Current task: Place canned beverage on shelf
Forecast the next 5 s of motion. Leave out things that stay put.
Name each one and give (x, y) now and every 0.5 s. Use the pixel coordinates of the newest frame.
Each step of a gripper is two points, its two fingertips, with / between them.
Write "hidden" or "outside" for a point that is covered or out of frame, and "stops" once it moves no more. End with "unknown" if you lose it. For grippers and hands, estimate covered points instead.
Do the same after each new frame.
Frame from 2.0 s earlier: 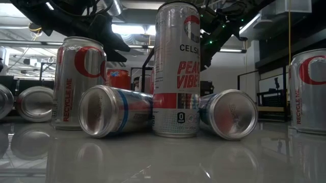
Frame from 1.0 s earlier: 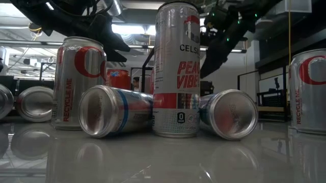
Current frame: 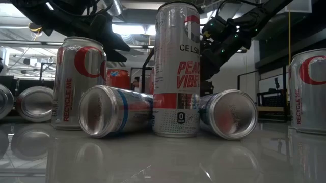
robot's left gripper: (127, 60)/(130, 50) (134, 38)/(137, 24) (133, 33)/(144, 21) (140, 68)/(153, 61) (141, 72)/(155, 67) (139, 78)/(152, 73) (140, 79)/(154, 74) (138, 79)/(152, 74) (140, 78)/(154, 73) (142, 69)/(155, 61) (139, 75)/(153, 69)
robot's right gripper: (188, 81)/(190, 84) (193, 70)/(196, 73) (194, 62)/(197, 65) stops

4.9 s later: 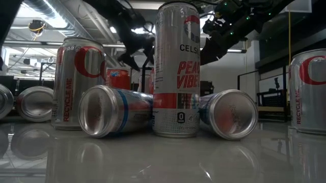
robot's left gripper: (140, 71)/(153, 65) (141, 77)/(155, 71) (140, 81)/(155, 78) (140, 87)/(153, 84) (142, 86)/(151, 84) (148, 62)/(155, 59) (165, 30)/(170, 24) (177, 26)/(178, 16) (175, 55)/(175, 47) (171, 62)/(171, 55) (173, 62)/(173, 54)
robot's right gripper: (194, 61)/(197, 65) (194, 61)/(197, 65) (194, 62)/(197, 65) (194, 62)/(197, 65) (194, 62)/(197, 65) (195, 60)/(198, 63) (198, 52)/(201, 55) (203, 49)/(206, 53) stops

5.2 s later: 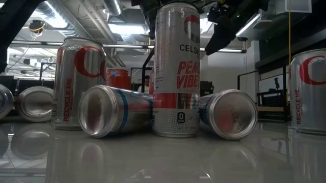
robot's left gripper: (173, 62)/(173, 54) (177, 55)/(177, 45) (177, 36)/(177, 25) (154, 11)/outside (135, 21)/(134, 9) (133, 37)/(133, 27) (135, 38)/(134, 28) (135, 38)/(134, 27) (131, 40)/(131, 28) (126, 42)/(129, 31) (127, 42)/(129, 31)
robot's right gripper: (205, 51)/(207, 55) (205, 51)/(207, 55) (204, 48)/(205, 54) (195, 20)/(190, 33) (180, 4)/(173, 18) (171, 32)/(167, 41) (168, 46)/(164, 53) (168, 51)/(165, 57) (168, 51)/(165, 57) (168, 51)/(165, 57) (171, 50)/(168, 54)

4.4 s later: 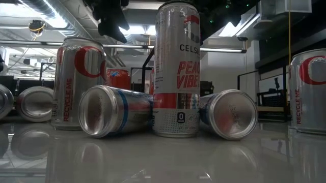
white Celsius can: hidden hidden (208, 41) (216, 51) (227, 69) (231, 80) (232, 85) stops
robot's right gripper: (168, 51)/(165, 57) (168, 51)/(166, 55) (189, 27)/(186, 33) (215, 29)/(216, 32) (221, 58)/(223, 59) (225, 68)/(227, 69) (227, 72)/(228, 73) (228, 74)/(231, 75) (228, 71)/(230, 72) (228, 58)/(231, 59) (230, 60)/(234, 60)

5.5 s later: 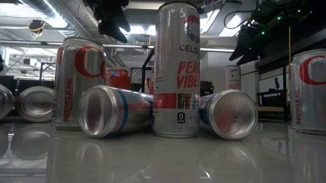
robot's right gripper: (230, 59)/(237, 64) (226, 57)/(238, 60) (225, 55)/(239, 59) (224, 65)/(239, 67) (223, 71)/(238, 72) (225, 73)/(236, 73) (225, 74)/(236, 74) (225, 75)/(236, 75) (226, 76)/(236, 75) (226, 76)/(237, 76) (227, 79)/(239, 78)

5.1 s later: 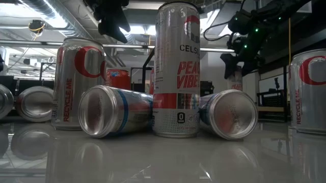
robot's right gripper: (225, 78)/(239, 77) (224, 76)/(239, 76) (227, 57)/(241, 60) (212, 19)/(216, 35) outside/(214, 17) outside outside/(194, 4) outside/(183, 17) outside/(182, 17) outside/(184, 31) (161, 10)/(184, 39)

